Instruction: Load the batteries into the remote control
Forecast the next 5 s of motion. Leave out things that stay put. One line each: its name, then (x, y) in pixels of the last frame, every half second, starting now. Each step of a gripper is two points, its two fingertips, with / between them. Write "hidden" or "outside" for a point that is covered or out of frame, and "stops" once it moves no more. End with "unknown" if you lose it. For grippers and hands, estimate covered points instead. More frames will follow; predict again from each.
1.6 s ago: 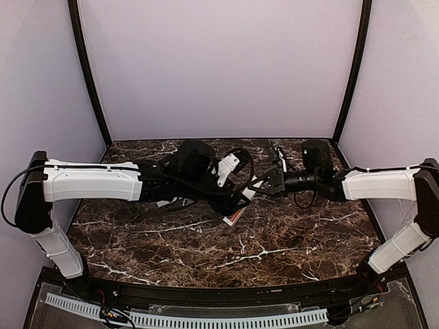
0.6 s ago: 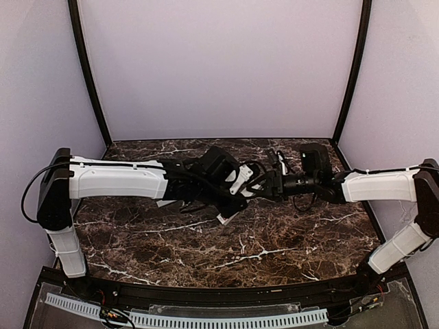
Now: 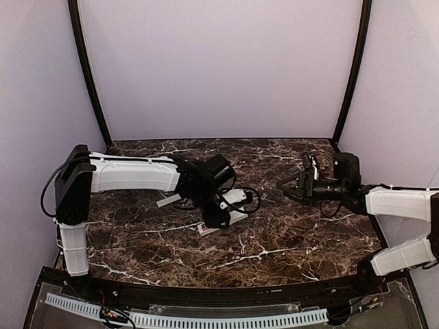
white remote control: (223, 221) (223, 224) (222, 227) (222, 229) (221, 232) (221, 235) stops
white battery cover: (176, 198) (176, 198) (176, 198) (176, 198) (176, 198) (176, 198) (180, 201) (182, 202) (182, 202) (187, 205) (204, 215)
robot's left gripper: (224, 219)/(227, 227) (224, 231)/(225, 239) (222, 232)/(223, 246) (213, 205)/(218, 221) (178, 183)/(189, 194) (180, 190)/(189, 199) (202, 199)/(205, 202) (217, 204)/(223, 213) (180, 182)/(193, 188) (188, 191)/(197, 196) (225, 214)/(231, 220)

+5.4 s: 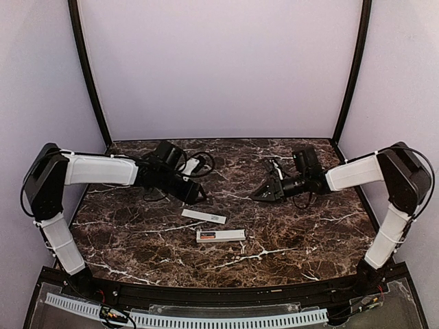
robot's left gripper: (195, 194)/(206, 199) (179, 207)/(191, 210) (181, 208)/(193, 210) (181, 215)/(193, 216) (180, 221)/(192, 218) (188, 217)/(195, 210) (196, 215)/(201, 207) (196, 218)/(201, 210) (195, 218)/(200, 210) (197, 217)/(202, 208) (201, 213)/(206, 205)
robot's right gripper: (251, 197)/(253, 199) (226, 209)/(228, 209) (220, 214)/(222, 215) (220, 216)/(221, 216) (219, 216)/(220, 216) (220, 216)/(220, 216) (220, 217)/(220, 217) (221, 215)/(222, 215) (211, 207)/(212, 207) (210, 213)/(210, 213) (210, 214)/(211, 214)

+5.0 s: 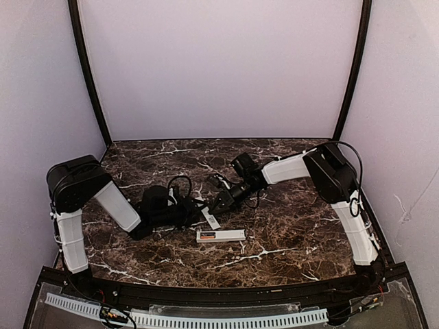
white battery cover: (209, 215) (211, 214) (213, 214) (213, 214) (214, 212) (216, 195) (214, 178) (216, 175) (215, 175) (215, 189) (215, 205)
robot's left gripper: (202, 213)/(207, 205) (206, 212)/(210, 205) (208, 214)/(212, 207) (213, 215)/(216, 209) (214, 212)/(215, 211) (216, 193)/(217, 193) (215, 178)/(215, 177) (217, 175)/(217, 175) (208, 171)/(213, 166) (193, 154)/(199, 160) (196, 187)/(198, 192)
robot's right gripper: (210, 214)/(211, 214) (213, 214)/(213, 214) (219, 212)/(220, 212) (216, 212)/(216, 212) (220, 210)/(222, 210) (236, 184)/(240, 185) (232, 185)/(233, 187) (220, 188)/(220, 190) (220, 188)/(220, 189) (226, 200)/(226, 200) (226, 220)/(226, 220)

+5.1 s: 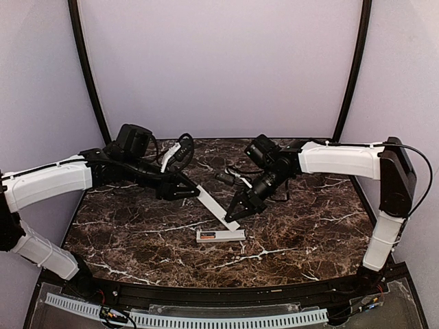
white remote control: (221, 236) (221, 236) (221, 236) (221, 236) (221, 236) (221, 236) (223, 231) (224, 227) stops
white battery cover: (215, 208) (215, 209) (203, 203) (196, 205) (193, 216) (187, 209) (178, 205) (186, 206) (202, 209) (209, 213) (216, 215)
robot's left gripper: (197, 189)/(199, 194) (201, 194)/(201, 194) (184, 195)/(185, 195) (176, 206)/(177, 206) (173, 211)/(173, 211) (166, 206)/(166, 205) (158, 203)/(159, 202) (162, 207)/(163, 206) (183, 204)/(183, 204) (192, 208)/(192, 207) (198, 210)/(198, 210)
robot's right gripper: (227, 221)/(226, 220) (227, 223)/(227, 218) (237, 191)/(249, 170) (226, 201)/(233, 175) (221, 236)/(220, 212) (223, 244)/(222, 227) (225, 238)/(226, 229) (227, 237)/(229, 214) (229, 222)/(231, 197) (226, 225)/(228, 204) (225, 229)/(226, 213)

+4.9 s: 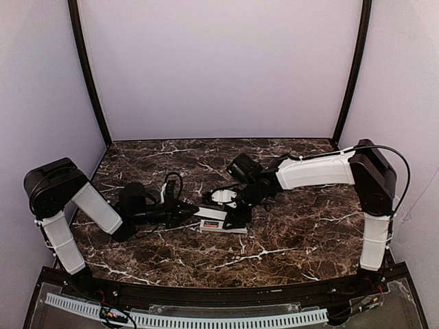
white battery cover: (216, 215) (217, 216) (217, 218) (217, 220) (218, 222) (219, 223) stops
robot's left gripper: (198, 210)/(198, 209) (199, 212)/(199, 211) (200, 215)/(200, 215) (199, 218)/(200, 215) (196, 224)/(199, 219) (193, 223)/(198, 218) (194, 223)/(199, 221) (198, 222)/(202, 221) (197, 226)/(203, 224) stops
robot's right gripper: (225, 228)/(226, 211) (224, 231)/(225, 216) (226, 233)/(226, 221) stops

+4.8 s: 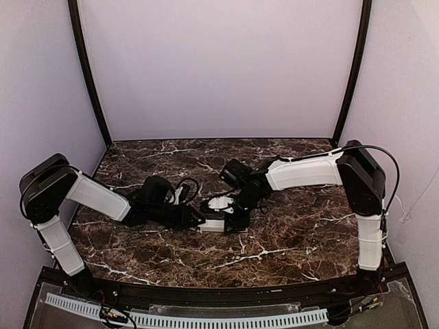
robot's right gripper: (226, 233)/(227, 221) (228, 238)/(229, 223) (230, 236)/(230, 222) (230, 235)/(230, 222) (230, 236)/(230, 221) (229, 219)/(231, 205) (234, 226)/(235, 219) (234, 226)/(235, 220) stops

